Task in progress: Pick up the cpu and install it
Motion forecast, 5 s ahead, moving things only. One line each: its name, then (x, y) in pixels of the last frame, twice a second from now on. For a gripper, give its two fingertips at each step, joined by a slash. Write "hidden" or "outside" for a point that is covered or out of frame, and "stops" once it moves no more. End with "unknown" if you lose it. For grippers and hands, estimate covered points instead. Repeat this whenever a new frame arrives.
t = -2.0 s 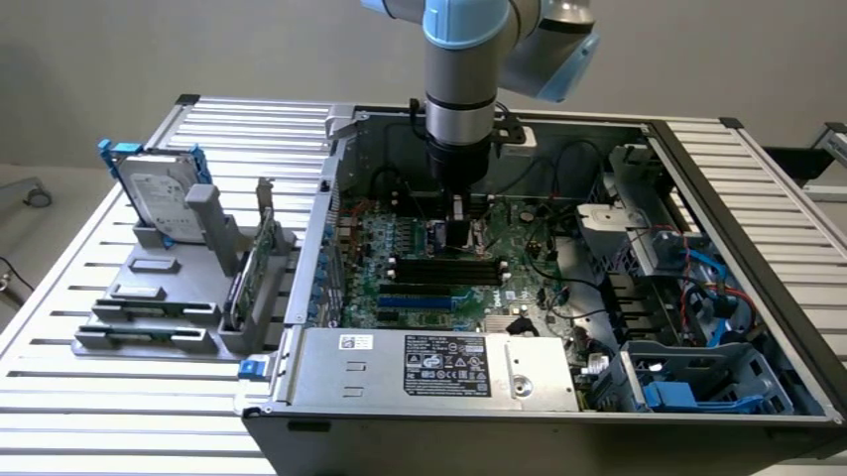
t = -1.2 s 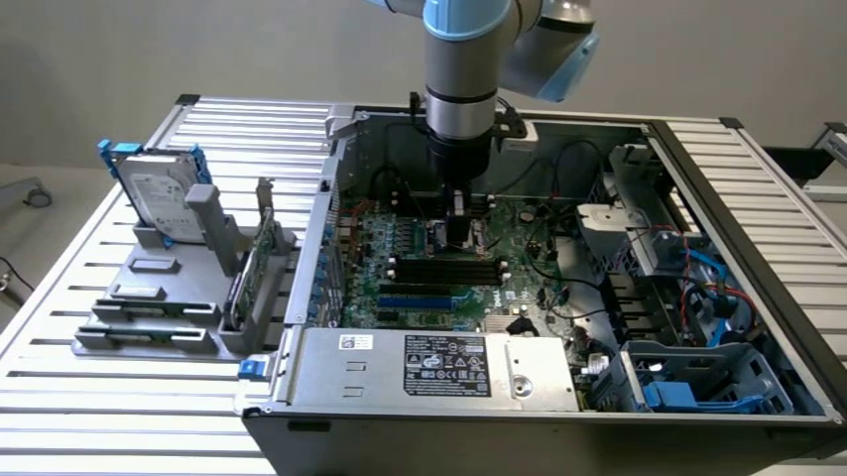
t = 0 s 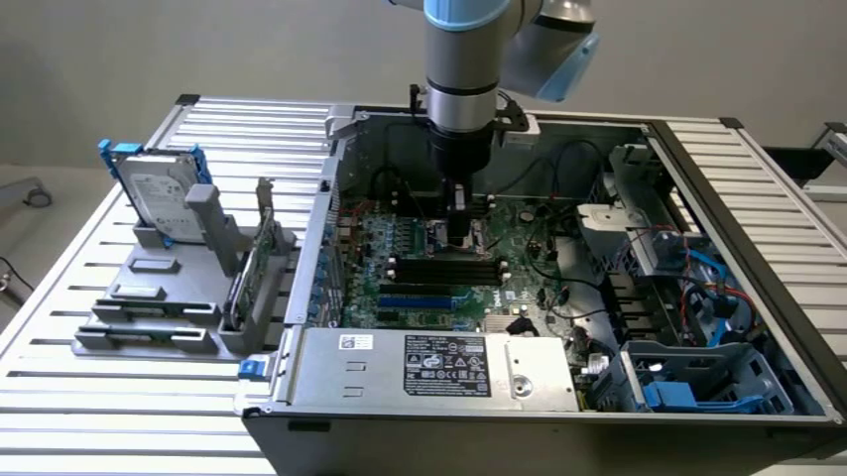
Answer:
gripper: (455, 244)/(453, 217) (456, 239)/(454, 212) (453, 233)/(451, 211) (443, 226)/(442, 213) (427, 219)/(427, 218) (421, 218)/(421, 218) (421, 218)/(421, 218) (421, 218)/(421, 218) (421, 218)/(421, 218) (421, 218)/(421, 218) (428, 214)/(428, 214)

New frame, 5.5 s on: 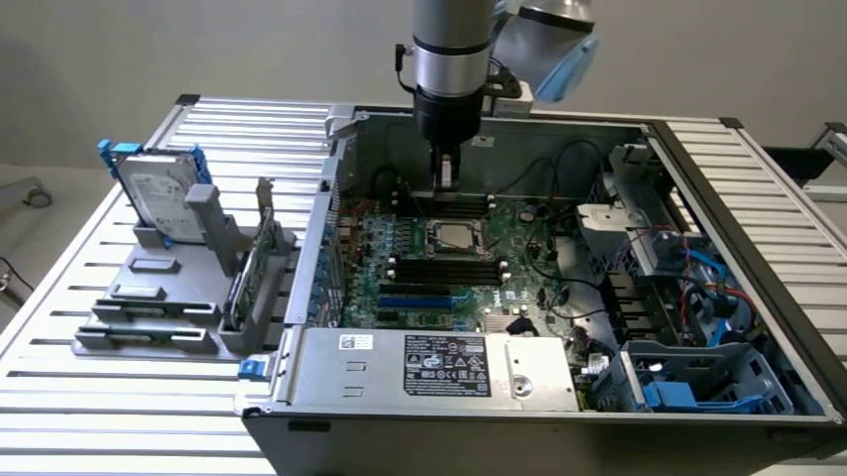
gripper: (442, 208)/(442, 207) (460, 205)/(460, 204) (477, 203)/(477, 203) (495, 203)/(494, 203) (512, 202)/(512, 201) (527, 202)/(527, 202) (527, 205)/(527, 205) (526, 210)/(525, 210) (524, 214)/(524, 213) (516, 213)/(516, 213) (504, 213)/(504, 212)

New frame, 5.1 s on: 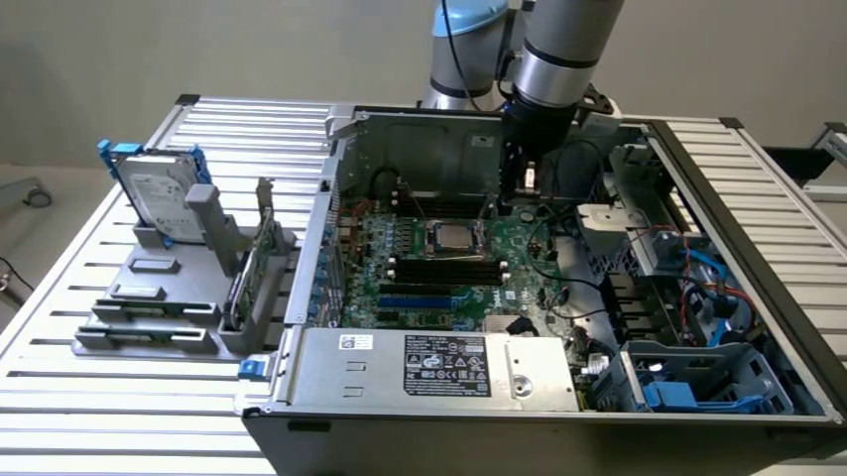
metal CPU retention plate: (484, 222) (479, 221) (468, 227) (454, 238) stops
gripper: (502, 213)/(502, 212) (492, 212)/(492, 212) (484, 211)/(484, 211) (474, 211)/(474, 210) (461, 211)/(461, 210) (446, 211)/(446, 210) (439, 213)/(439, 213) (437, 217)/(437, 217) (435, 221)/(435, 221) (432, 225)/(432, 225) (431, 229)/(431, 228)

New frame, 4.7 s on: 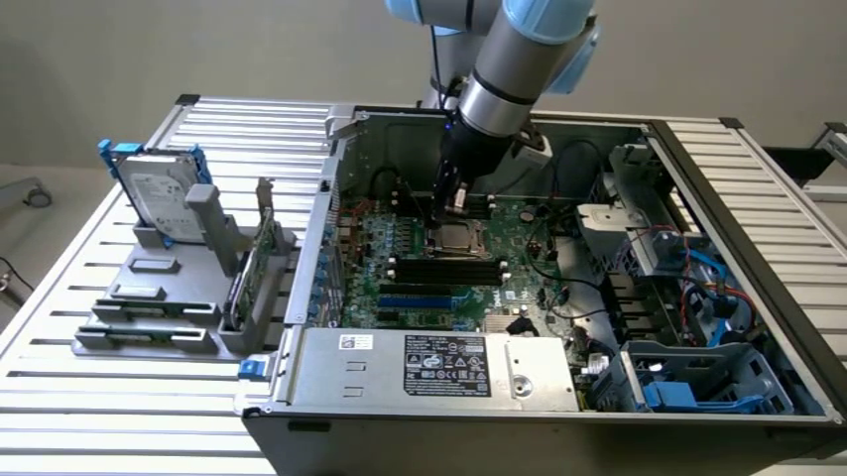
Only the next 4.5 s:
gripper: (432, 227)/(432, 226) (430, 230)/(430, 229) (429, 232)/(429, 232) (429, 233)/(429, 233) (428, 231)/(428, 231) (424, 229)/(424, 229) (416, 227)/(416, 226) stops

